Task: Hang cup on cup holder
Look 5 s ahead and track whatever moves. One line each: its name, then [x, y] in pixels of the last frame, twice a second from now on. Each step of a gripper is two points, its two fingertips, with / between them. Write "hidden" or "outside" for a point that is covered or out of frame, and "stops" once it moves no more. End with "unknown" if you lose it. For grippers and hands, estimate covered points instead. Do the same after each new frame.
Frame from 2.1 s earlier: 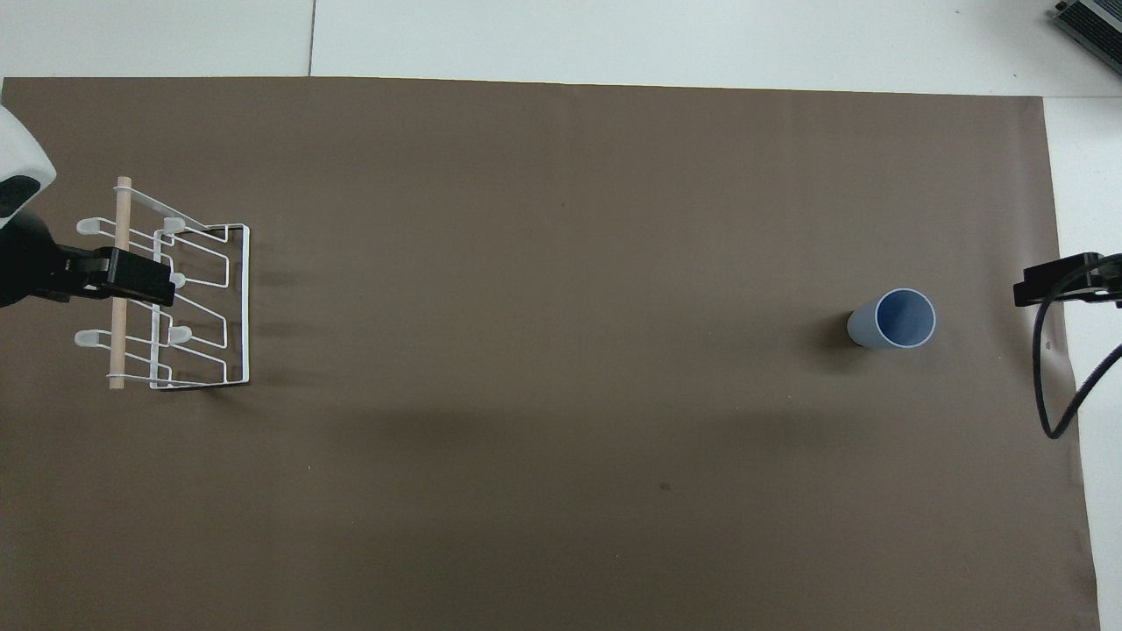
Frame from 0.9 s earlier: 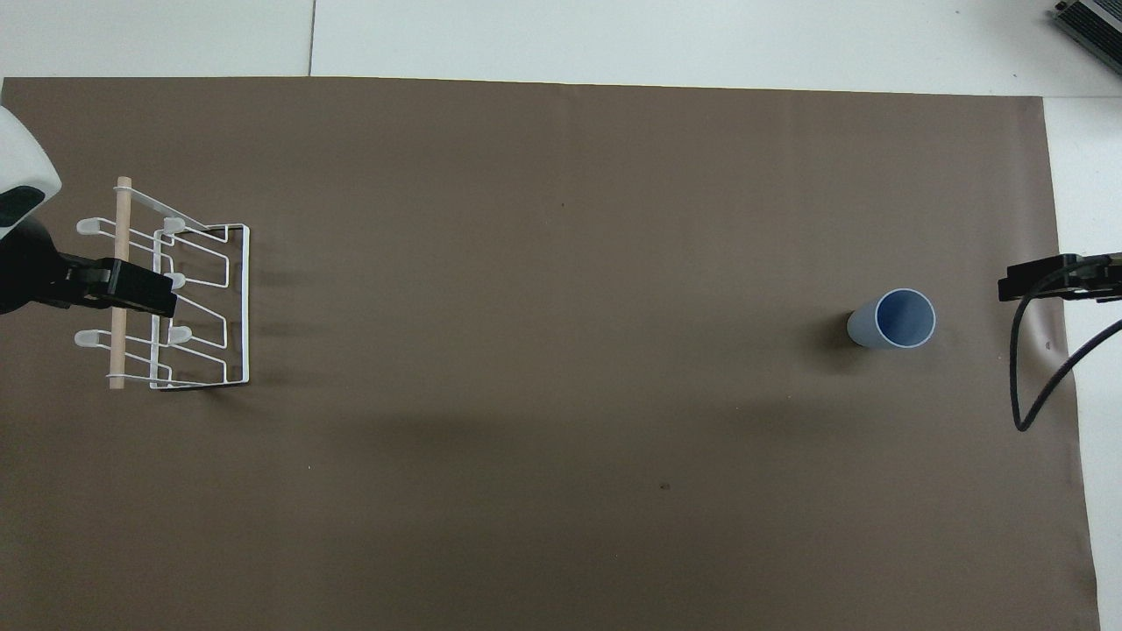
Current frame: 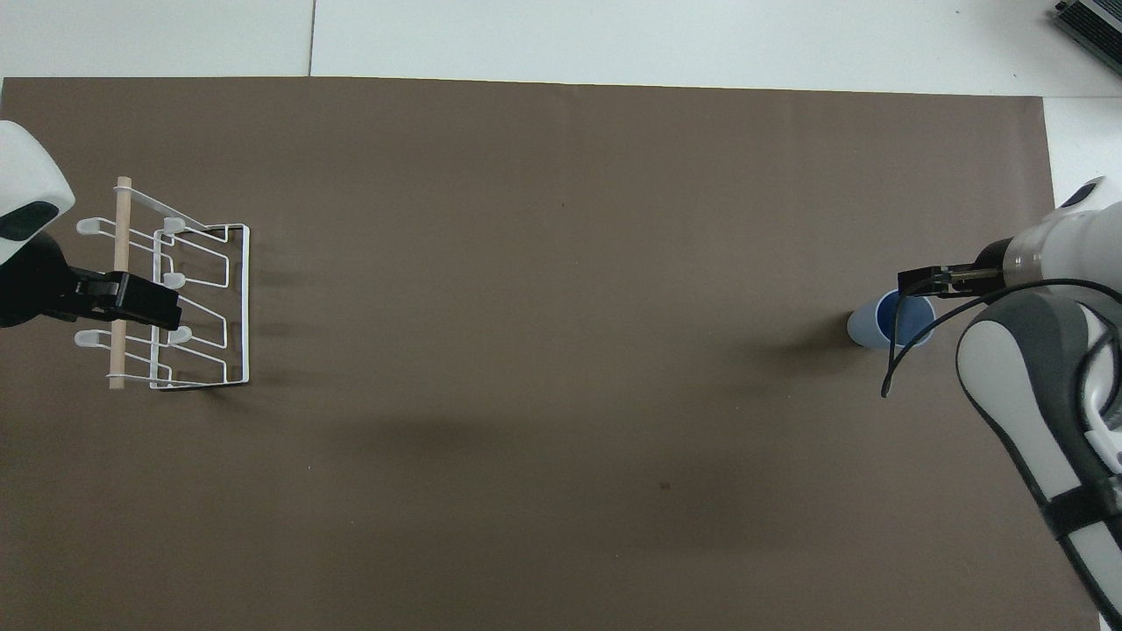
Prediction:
light blue cup: [892, 319] [892, 319] [892, 319] [892, 319] [889, 319] [891, 330] [875, 327] [851, 320] [785, 297] [703, 281] [625, 256]
robot's left gripper: [169, 318]/[73, 310] [171, 321]/[75, 314] [171, 322]/[76, 315] [170, 323]/[75, 316] [171, 325]/[75, 317] [171, 325]/[76, 318] [173, 329]/[79, 322] [177, 323]/[83, 328] [202, 300]/[126, 344] [219, 262]/[171, 345] [288, 238]/[264, 337]
robot's right gripper: [975, 285]/[903, 286] [920, 298]/[852, 303] [911, 318]/[845, 324] [902, 331]/[838, 337] [882, 335]/[849, 338] [868, 336]/[864, 336] [864, 335]/[861, 335] [840, 325]/[837, 325] [780, 299]/[778, 300] [710, 280]/[709, 280] [642, 260]/[642, 259]

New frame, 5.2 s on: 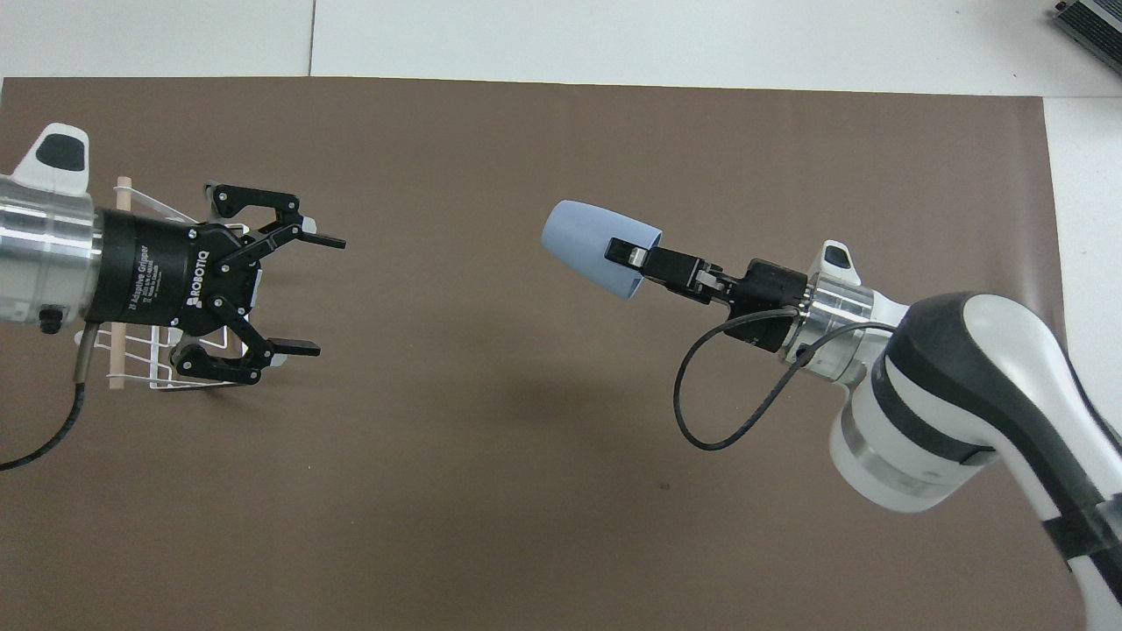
light blue cup: [601, 247] [536, 240] [507, 248] [490, 265] [480, 278] [481, 279] [485, 280] [488, 280] [482, 277] [459, 270] [356, 248]
robot's left gripper: [333, 246]/[309, 343] [407, 232]/[383, 322] [399, 160]/[375, 253] [465, 179]/[422, 266] [460, 216]/[404, 289] [469, 221]/[412, 291] [475, 222]/[427, 282] [477, 223]/[437, 277] [474, 221]/[435, 276] [452, 215]/[412, 269] [344, 199]/[300, 247]
robot's right gripper: [610, 249]/[610, 249] [536, 240]/[536, 239] [517, 250]/[516, 249] [491, 274]/[490, 273] [485, 280]/[484, 279] [485, 282]/[484, 281] [487, 281]/[486, 280] [491, 280]/[490, 279] [500, 292]/[489, 283] [517, 305]/[493, 285] [559, 284]/[510, 282]

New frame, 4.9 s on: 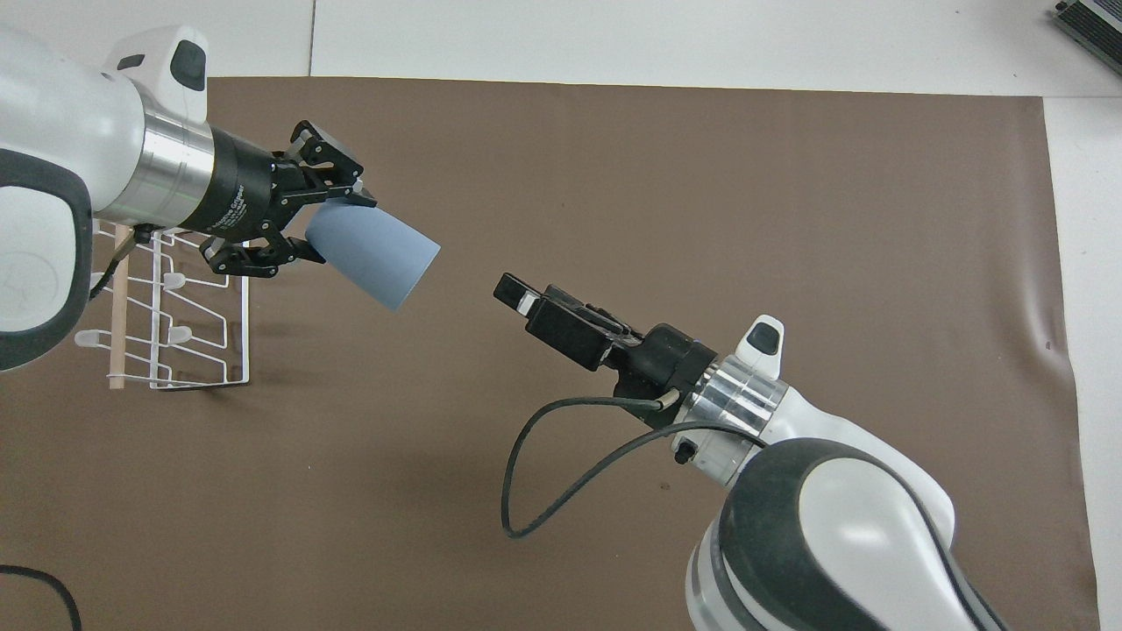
light blue cup: [373, 252] [265, 225] [188, 178] [140, 165] [148, 191] [161, 212] [173, 226] [180, 232] [203, 233] stops
robot's left gripper: [360, 201]/[317, 250] [259, 173]/[206, 215] [175, 122]/[117, 163] [123, 113]/[61, 143] [132, 142]/[68, 166] [145, 162]/[83, 185] [156, 178]/[96, 199] [163, 180]/[87, 206] [169, 181]/[88, 209] [187, 225]/[101, 239] [184, 261]/[94, 269]
robot's right gripper: [546, 291]/[504, 283] [606, 243]/[538, 270] [699, 211]/[641, 274] [832, 253]/[776, 311] [985, 285]/[893, 291] [1033, 289]/[942, 277] [1029, 296]/[938, 284] [1060, 294]/[964, 281] stops

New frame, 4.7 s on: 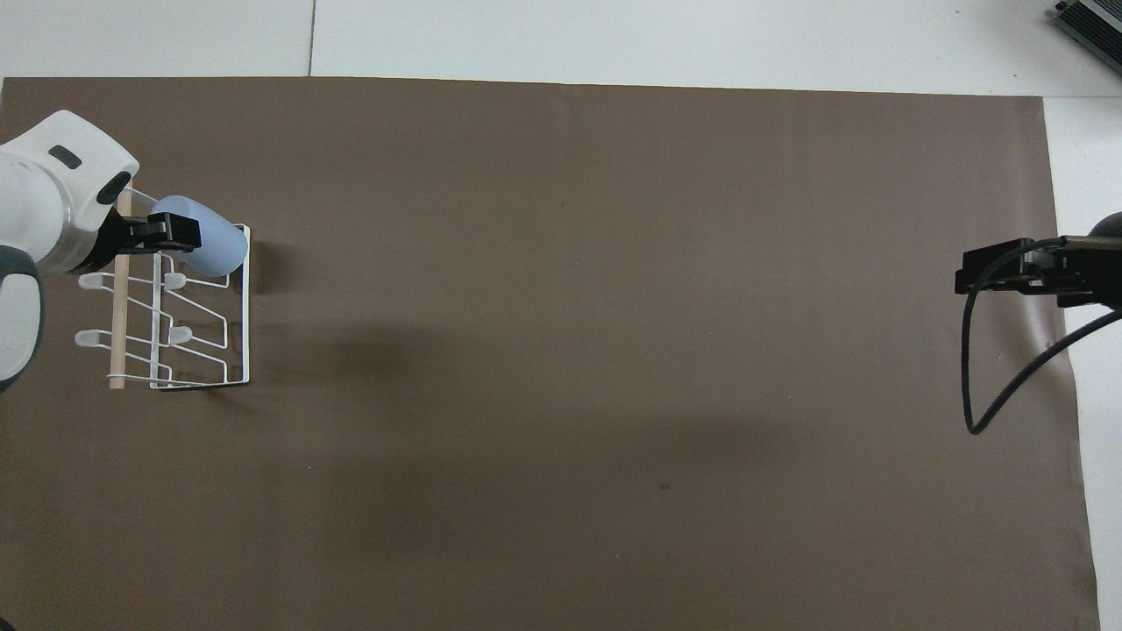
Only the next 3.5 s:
robot's left gripper: [183, 241]/[94, 249] [181, 266]/[91, 273] [150, 265]/[51, 272] [171, 281]/[73, 281] stops

